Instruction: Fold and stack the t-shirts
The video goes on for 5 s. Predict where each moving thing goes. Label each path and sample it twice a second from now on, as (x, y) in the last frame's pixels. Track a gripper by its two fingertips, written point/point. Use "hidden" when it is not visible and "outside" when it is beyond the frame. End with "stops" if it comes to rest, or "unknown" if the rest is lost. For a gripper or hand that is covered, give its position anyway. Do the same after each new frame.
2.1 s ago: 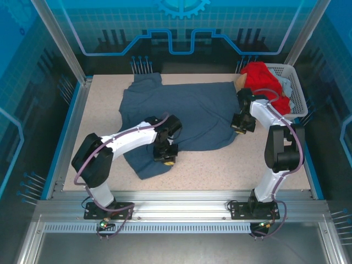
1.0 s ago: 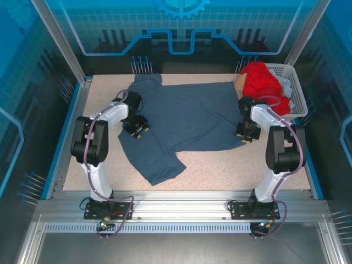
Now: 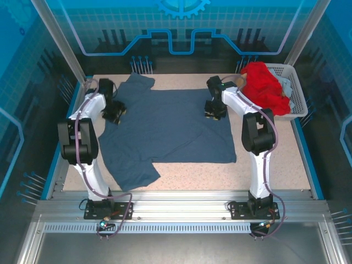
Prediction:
dark blue t-shirt: (159, 129) (159, 129) (168, 121) (168, 120) (168, 120) (168, 121) (168, 122) (167, 123) (167, 125) (167, 126) (168, 118)
robot's left gripper: (119, 122)/(123, 115) (132, 114)/(136, 107) (144, 104)/(149, 96) (133, 136)/(140, 128) (130, 181)/(140, 173) (139, 178)/(139, 178) (129, 179)/(129, 179) (126, 180)/(127, 180) (126, 181)/(126, 181) (128, 177)/(129, 177) (132, 127)/(132, 127)
robot's right gripper: (209, 117)/(213, 118) (209, 117)/(213, 119) (214, 107)/(218, 109) (213, 107)/(220, 110) (212, 138)/(221, 142) (226, 136)/(234, 141) (238, 144)/(244, 149) (237, 150)/(243, 155) (239, 155)/(240, 156) (239, 154)/(239, 154) (234, 135)/(234, 135)

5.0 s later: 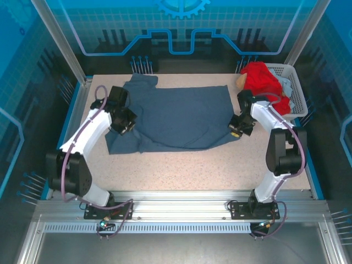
dark blue t-shirt: (168, 118) (168, 112) (169, 112) (169, 112) (169, 111) (169, 111) (169, 111) (168, 112) (169, 118) (171, 138) (171, 142)
robot's left gripper: (132, 126)/(132, 126) (131, 106)/(131, 106) (132, 101)/(132, 101) (129, 100)/(129, 100) (127, 99)/(127, 98) (114, 119)/(122, 110) (112, 142)/(117, 132) (113, 138)/(114, 136) (110, 144)/(110, 144) (108, 166)/(108, 166) (117, 153)/(123, 145)
robot's right gripper: (234, 135)/(234, 135) (232, 123)/(232, 123) (231, 123)/(231, 123) (231, 120)/(231, 120) (231, 119)/(231, 119) (230, 119)/(239, 124) (229, 130)/(238, 136) (231, 132)/(235, 135) (235, 141)/(236, 141) (244, 168)/(244, 168) (231, 149)/(242, 155)

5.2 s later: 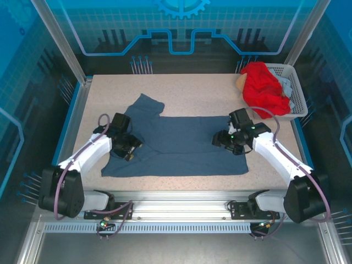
robot's left gripper: (132, 155)/(139, 147) (142, 162)/(148, 156) (144, 158)/(144, 158) (155, 142)/(156, 142) (152, 138)/(163, 135) (131, 135)/(136, 130) (129, 141)/(131, 138) (119, 142)/(121, 139) (124, 107)/(130, 97) (129, 100)/(138, 92) (130, 94)/(137, 87)
robot's right gripper: (215, 143)/(226, 148) (207, 141)/(218, 145) (208, 141)/(218, 145) (209, 141)/(219, 145) (210, 141)/(220, 145) (222, 127)/(229, 130) (224, 119)/(231, 122) (227, 113)/(236, 116) (229, 116)/(236, 119) (231, 115)/(231, 115) (228, 116)/(228, 116)

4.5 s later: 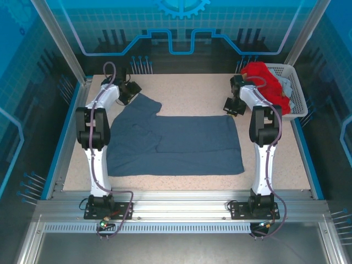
dark blue t-shirt: (168, 143) (168, 143) (168, 143) (168, 143) (168, 143) (171, 145) (172, 152) (172, 155) stops
robot's left gripper: (129, 100)/(138, 92) (130, 94)/(137, 88) (137, 99)/(144, 94) (137, 103)/(137, 103) (132, 106)/(132, 106) (122, 118)/(122, 117) (112, 143)/(112, 143) (108, 155)/(108, 155) (108, 166)/(109, 166) (109, 169)/(109, 169) (110, 174)/(111, 174)
robot's right gripper: (231, 115)/(231, 115) (228, 117)/(228, 117) (228, 120)/(228, 120) (229, 119)/(229, 119) (229, 116)/(229, 117) (233, 110)/(233, 110) (238, 132)/(238, 132) (239, 140)/(239, 140) (241, 144)/(241, 144) (242, 144)/(242, 145) (239, 142)/(246, 144)

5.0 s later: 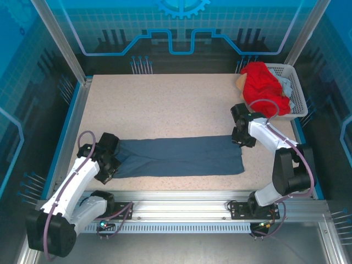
dark blue t-shirt: (172, 157) (172, 158) (172, 158) (181, 144) stops
robot's left gripper: (110, 174)/(111, 174) (107, 161)/(113, 155) (110, 145)/(116, 138) (113, 125)/(118, 119) (119, 147)/(124, 142) (120, 146)/(122, 143) (120, 143)/(120, 143) (121, 155)/(121, 155) (113, 158)/(120, 153) (127, 155)/(133, 150) (140, 147)/(145, 144)
robot's right gripper: (239, 142)/(247, 144) (228, 141)/(232, 142) (215, 141)/(219, 142) (219, 123)/(222, 124) (204, 126)/(209, 127) (203, 127)/(208, 128) (204, 128)/(208, 129) (204, 128)/(208, 129) (203, 129)/(207, 130) (190, 136)/(194, 136) (180, 130)/(188, 130)

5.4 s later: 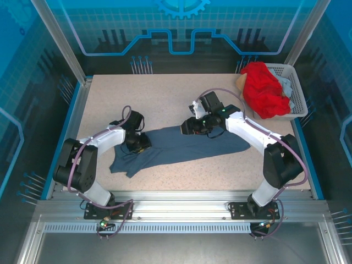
robot's left gripper: (143, 149)/(148, 147) (147, 151)/(148, 151) (157, 161)/(157, 161) (159, 165)/(166, 162) (124, 169)/(131, 165) (122, 165)/(127, 162) (122, 162)/(128, 159) (125, 159)/(127, 158) (124, 158)/(126, 156) (125, 162)/(130, 160) (128, 160)/(128, 160)
robot's right gripper: (182, 132)/(189, 132) (183, 132)/(190, 132) (186, 133)/(193, 134) stops

